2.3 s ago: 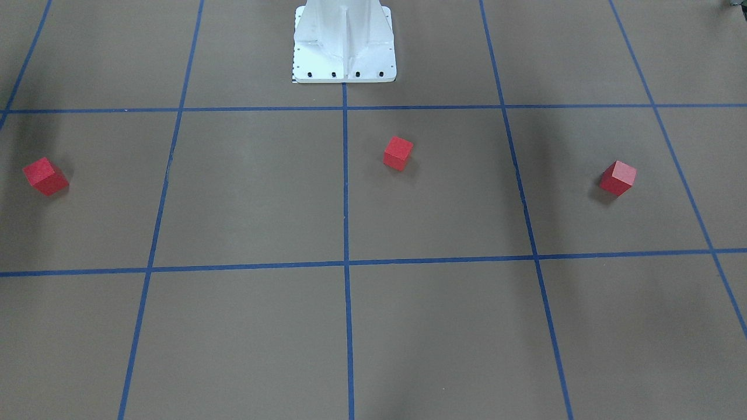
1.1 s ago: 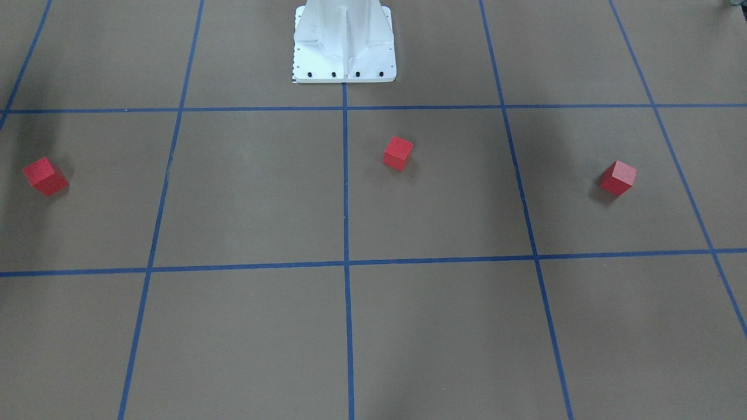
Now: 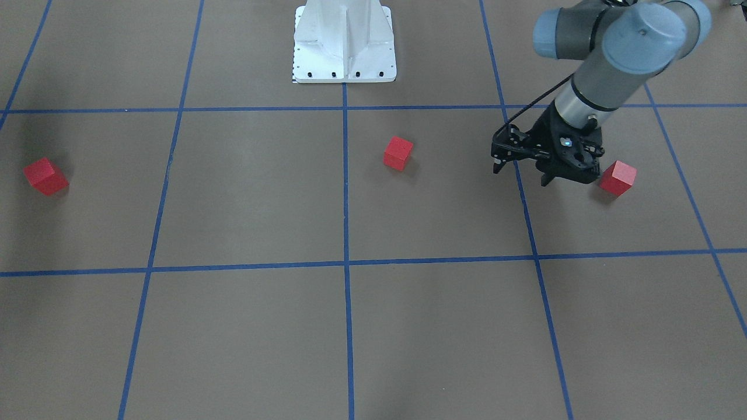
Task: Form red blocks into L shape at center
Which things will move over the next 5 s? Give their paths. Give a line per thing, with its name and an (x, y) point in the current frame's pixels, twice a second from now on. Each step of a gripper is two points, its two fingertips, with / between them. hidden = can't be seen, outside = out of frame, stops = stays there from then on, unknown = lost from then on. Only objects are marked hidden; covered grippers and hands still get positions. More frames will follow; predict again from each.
robot's left gripper: (539, 183)/(495, 170) (453, 140)/(412, 129) (416, 125)/(374, 119) (415, 138)/(374, 129) (430, 138)/(389, 128) (419, 136)/(381, 127) (418, 141)/(381, 132) (412, 149)/(376, 140) (410, 157)/(374, 148) (411, 160)/(378, 151) (405, 158)/(383, 153)

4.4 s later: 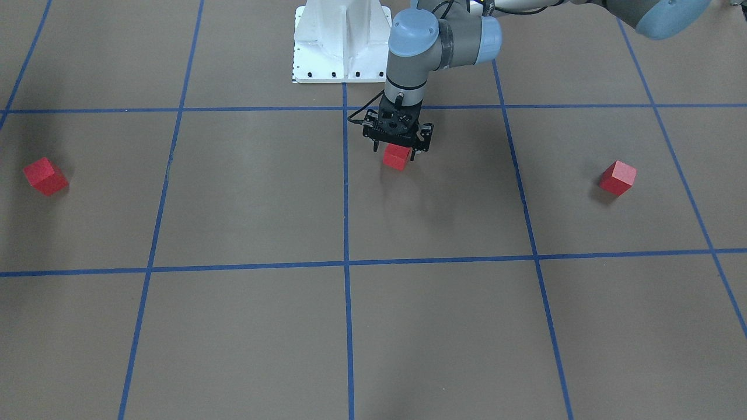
red cube: (398, 154) (394, 164) (390, 174) (382, 190) (368, 213) (355, 235) (351, 237) stops
robot's left gripper: (410, 159)/(378, 151) (407, 160)/(383, 154) (408, 162)/(385, 160) (377, 205)/(352, 206) (362, 238)/(337, 240) (365, 243)/(340, 243) (358, 236)/(334, 238) (360, 236)/(336, 238) (364, 229)/(323, 231) (390, 233)/(341, 238) (425, 227)/(371, 233)

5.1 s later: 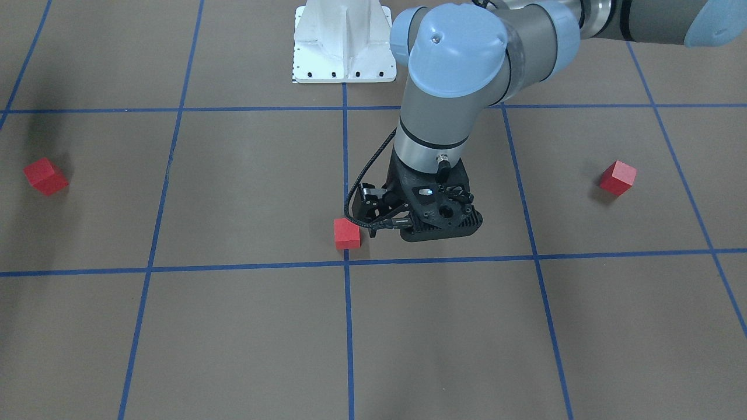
robot's left gripper: (429, 226)/(374, 232) (438, 222)/(383, 227) (444, 224)/(390, 229) (447, 224)/(394, 230) (452, 226)/(399, 232) (455, 228)/(403, 233) stops
robot's right gripper: outside outside (20, 152)/outside (34, 157)/outside (57, 154)/(17, 175) (63, 159)/(23, 179) (63, 162)/(22, 183) (62, 163)/(25, 183) (63, 166)/(30, 184) (63, 169)/(33, 185) (61, 171)/(39, 184)

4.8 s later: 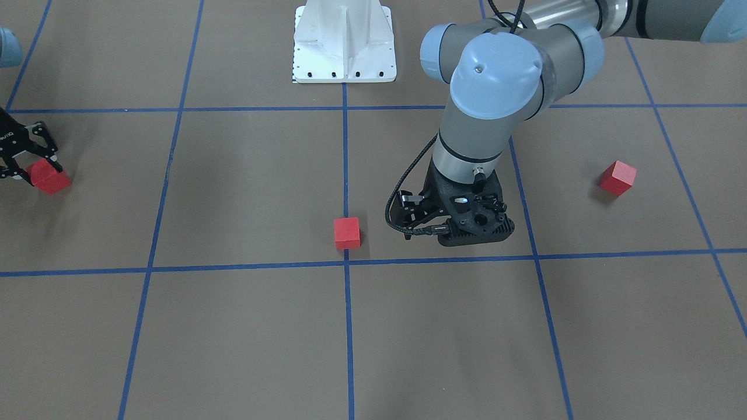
red cube: (48, 176) (71, 193) (95, 209) (181, 210) (289, 205) (313, 196) (338, 188) (350, 186) (347, 191) (346, 197) (345, 202)
robot's left gripper: (460, 230)/(409, 234) (460, 229)/(409, 234) (474, 235)/(421, 238) (509, 247)/(455, 250) (566, 258)/(511, 260) (600, 260)/(544, 261) (607, 262)/(554, 263) stops
robot's right gripper: (61, 172)/(38, 184) (65, 170)/(42, 183) (93, 195)/(69, 208) (192, 222)/(165, 234) (307, 203)/(281, 212) (354, 179)/(330, 186) (363, 178)/(340, 184) (363, 187)/(340, 191) (360, 193)/(336, 196) (359, 201)/(335, 204) (358, 204)/(335, 207)

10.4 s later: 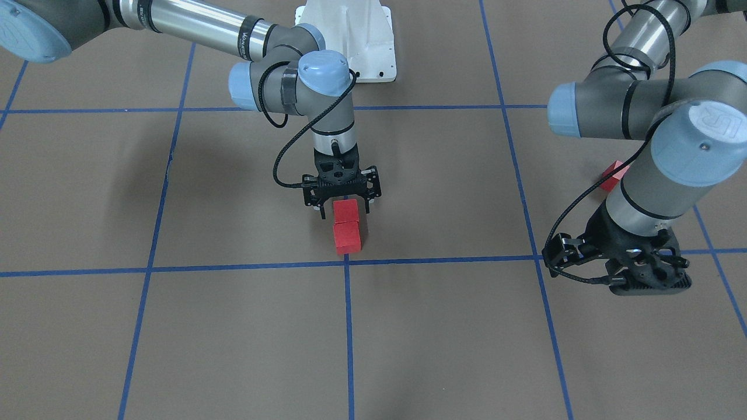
robot's left gripper: (606, 271)/(553, 271) (615, 258)/(564, 259) (649, 212)/(603, 212) (671, 183)/(629, 178) (668, 179)/(626, 169) (654, 181)/(614, 167) (648, 185)/(610, 171) (644, 184)/(607, 170) (640, 183)/(603, 169) (633, 187)/(600, 174) (623, 188)/(602, 179)
robot's right gripper: (367, 214)/(326, 219) (362, 222)/(317, 228) (313, 241)/(265, 247) (281, 250)/(233, 257) (278, 251)/(230, 258) (275, 252)/(227, 258) (272, 252)/(225, 258) (271, 252)/(224, 258) (269, 252)/(222, 258) stops

